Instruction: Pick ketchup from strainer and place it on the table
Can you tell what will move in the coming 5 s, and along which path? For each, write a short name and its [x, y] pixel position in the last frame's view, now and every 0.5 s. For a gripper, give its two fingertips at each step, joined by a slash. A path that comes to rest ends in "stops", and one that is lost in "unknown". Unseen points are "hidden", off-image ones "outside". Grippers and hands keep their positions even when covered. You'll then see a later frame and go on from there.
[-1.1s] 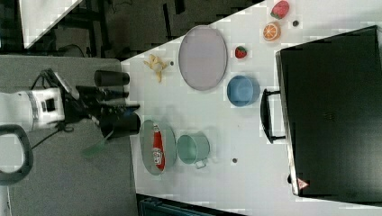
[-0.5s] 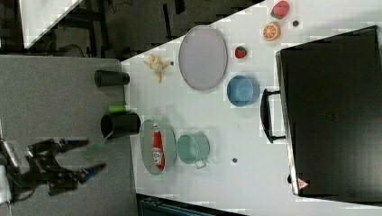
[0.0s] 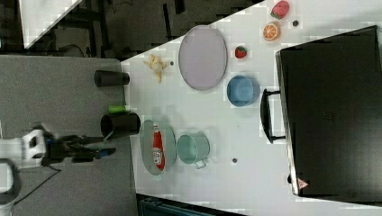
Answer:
red ketchup bottle: [158, 149] [158, 149] [158, 149] [158, 149] [155, 148] [149, 147] [146, 145] [172, 134] [199, 123] [224, 113] [229, 119]
black robot gripper: [115, 150]/[104, 139] [124, 152]/[112, 148] [138, 153]/[127, 151] [154, 154]/[144, 152] [161, 154]/[151, 152] [156, 154]/[146, 151] [154, 154]/[143, 149] [179, 146]/[169, 139] [205, 138]/[196, 129] [230, 130]/[221, 120] [237, 131]/[228, 123]

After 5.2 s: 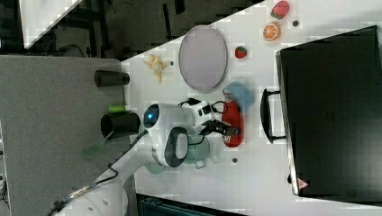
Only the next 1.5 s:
black robot gripper: [240, 131]/[230, 125] [202, 127]/[192, 115] [165, 122]/[154, 105] [127, 118]/[116, 96]

